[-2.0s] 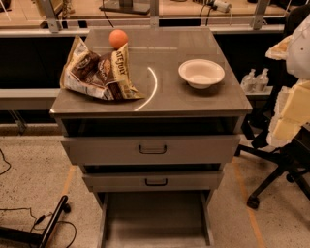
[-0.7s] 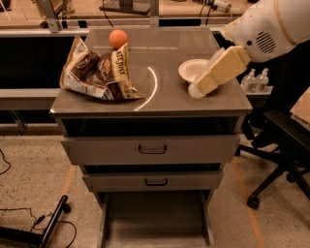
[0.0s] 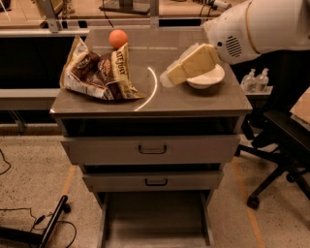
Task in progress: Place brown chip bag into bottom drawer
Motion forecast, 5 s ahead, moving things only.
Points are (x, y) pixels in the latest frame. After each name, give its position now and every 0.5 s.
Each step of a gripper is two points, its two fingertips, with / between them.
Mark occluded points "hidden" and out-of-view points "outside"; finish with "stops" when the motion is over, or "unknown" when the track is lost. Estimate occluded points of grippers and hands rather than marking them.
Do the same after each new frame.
robot gripper: (163, 82)/(203, 25) (158, 80)/(200, 23) (130, 76)/(175, 23) (104, 74)/(149, 24) (83, 72)/(129, 25) (75, 72)/(119, 27) (73, 73)/(114, 30) (76, 75)/(116, 33) (79, 77)/(118, 35) (85, 75)/(122, 34) (95, 64)/(132, 23)

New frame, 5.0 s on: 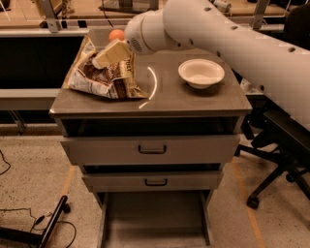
robot gripper: (95, 64)/(132, 23) (104, 60)/(142, 18) (111, 62)/(149, 21) (112, 71)/(150, 31) (113, 76)/(150, 36) (109, 78)/(145, 41) (105, 81)/(141, 46) (101, 81)/(134, 50) (99, 77)/(124, 52) (101, 73)/(117, 57) (104, 68)/(109, 62)

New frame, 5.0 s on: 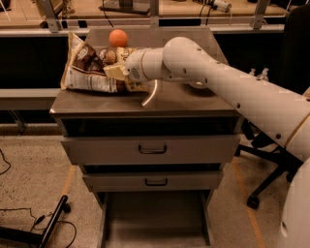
brown chip bag: (100, 68) (99, 67) (101, 64) (104, 59) (107, 55) (114, 60) (122, 73) (133, 93) (139, 112) (146, 131) (147, 144)
robot gripper: (104, 68)/(109, 62) (103, 68)/(108, 63) (106, 64)/(110, 59) (111, 58)/(116, 53) (116, 52)/(121, 47) (124, 58)/(128, 54) (132, 73)/(136, 68) (143, 93)/(147, 89) (150, 113)/(154, 108) (157, 132)/(160, 128) (159, 145)/(162, 140)

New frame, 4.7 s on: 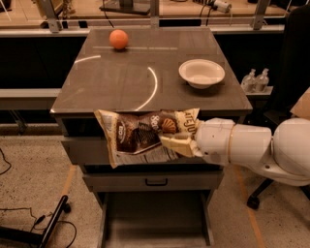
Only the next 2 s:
brown chip bag: (148, 138) (147, 147) (146, 151) (150, 168) (164, 216)
robot gripper: (160, 139)/(163, 135) (159, 147)/(162, 143) (156, 150)/(163, 142) (154, 158)/(169, 133) (151, 180)/(181, 115)

